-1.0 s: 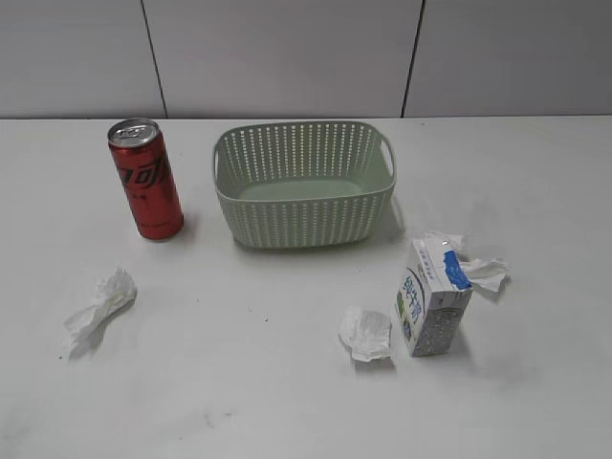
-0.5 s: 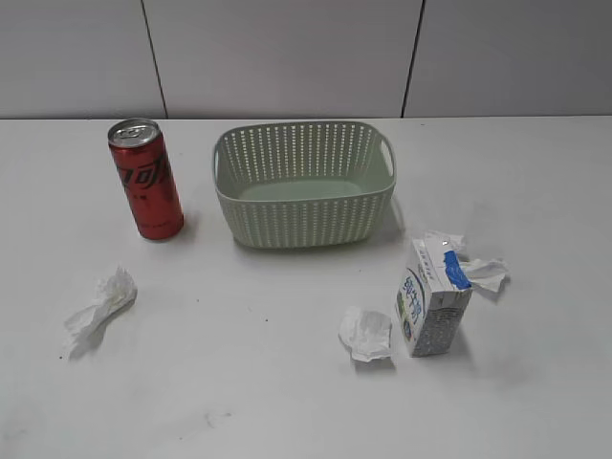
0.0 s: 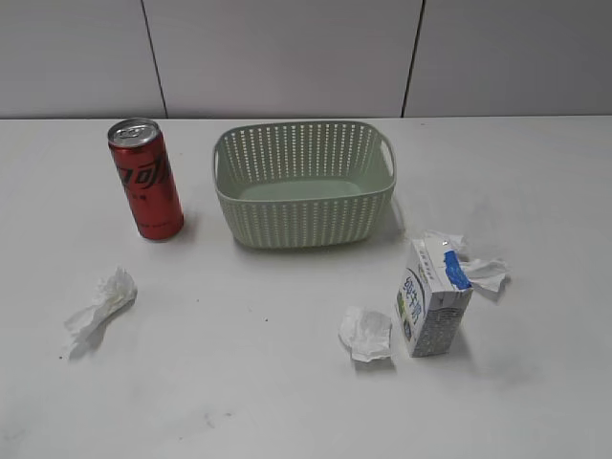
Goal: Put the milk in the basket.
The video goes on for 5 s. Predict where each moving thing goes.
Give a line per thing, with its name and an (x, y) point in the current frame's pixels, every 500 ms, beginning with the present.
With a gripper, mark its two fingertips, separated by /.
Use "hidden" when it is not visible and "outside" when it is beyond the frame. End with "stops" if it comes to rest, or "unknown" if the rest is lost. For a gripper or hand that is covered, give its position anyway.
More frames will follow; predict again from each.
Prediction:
white and blue milk carton: (433, 297) (433, 297) (433, 297) (433, 297) (433, 297) (433, 296) (433, 293) (379, 140) (335, 127) (314, 168) (303, 172)
robot's right gripper: outside outside (537, 151)/(607, 132) (431, 234)/(496, 216) (398, 283)/(457, 269) (400, 312)/(446, 300) (414, 298)/(447, 288) (367, 71)/(401, 62) (321, 139)/(347, 130) (303, 182)/(327, 174) (282, 164)/(325, 151)

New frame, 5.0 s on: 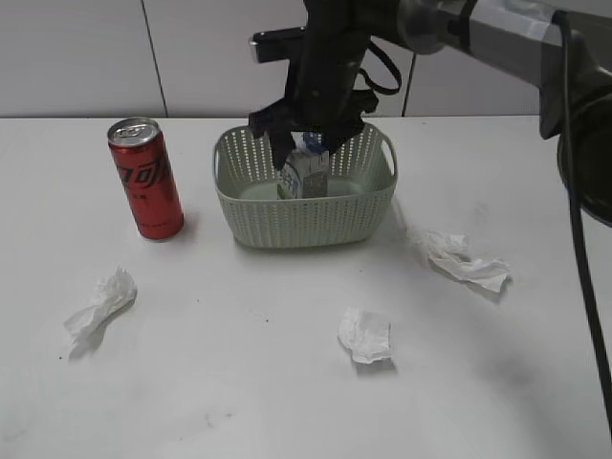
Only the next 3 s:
robot's right gripper: (282, 164)/(325, 151) outside outside outside outside outside outside

